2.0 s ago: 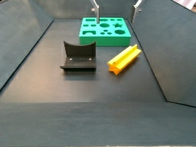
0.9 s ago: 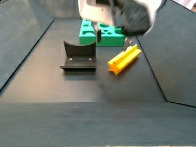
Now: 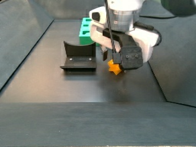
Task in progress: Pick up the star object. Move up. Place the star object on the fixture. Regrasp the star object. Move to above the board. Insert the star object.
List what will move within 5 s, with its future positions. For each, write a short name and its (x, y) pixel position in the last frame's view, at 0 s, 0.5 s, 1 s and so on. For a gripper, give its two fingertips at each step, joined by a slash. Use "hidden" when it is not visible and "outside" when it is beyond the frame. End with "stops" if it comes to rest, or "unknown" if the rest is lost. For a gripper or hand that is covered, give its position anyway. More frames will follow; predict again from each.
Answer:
yellow star peg: (124, 59) (123, 59) (123, 59) (125, 53) (127, 46) (129, 39) (131, 26) (128, 21) (108, 28) (92, 29) (80, 18)
gripper: (105, 61)/(124, 71) (110, 66)/(118, 70) (111, 65)/(119, 70) (112, 64)/(120, 69) (112, 58)/(121, 63) (113, 48)/(123, 52) (115, 32)/(126, 36) (114, 26)/(126, 30) (97, 37)/(109, 39) (83, 41)/(96, 42) (71, 29)/(83, 31)

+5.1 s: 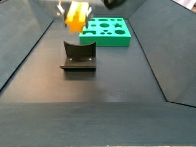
yellow star peg: (77, 16) (78, 10) (78, 16) (79, 29) (79, 41) (79, 45) stops
gripper: (69, 25)/(82, 26) (71, 19)/(84, 19) (72, 26)/(85, 26) (74, 46)/(85, 46) (74, 60)/(84, 60) (68, 60)/(89, 59) (64, 47)/(88, 47) (61, 31)/(87, 31) (60, 3)/(86, 3) outside outside

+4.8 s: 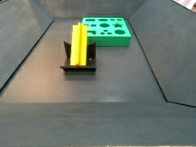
yellow star peg: (79, 45) (79, 45) (79, 45) (79, 45) (79, 45) (79, 45) (79, 45) (79, 44) (83, 39) (89, 24) (95, 9)
gripper: outside outside outside outside outside (64, 1)/outside (68, 22)/(91, 20) (69, 36)/(91, 34) (78, 33)/(87, 32) (83, 17)/(94, 16) outside

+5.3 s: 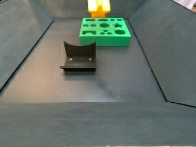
yellow star peg: (99, 1) hidden hidden hidden hidden hidden (108, 0) (109, 0) (112, 0) (115, 2) (116, 5)

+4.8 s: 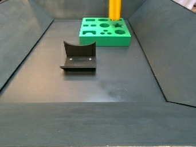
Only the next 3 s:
yellow star peg: (115, 4) (117, 7) (118, 8) (119, 10) (119, 12) (119, 15) (119, 18)
gripper: outside outside outside outside (117, 0)/(124, 1) (117, 6)/(124, 7) (117, 10)/(124, 12)

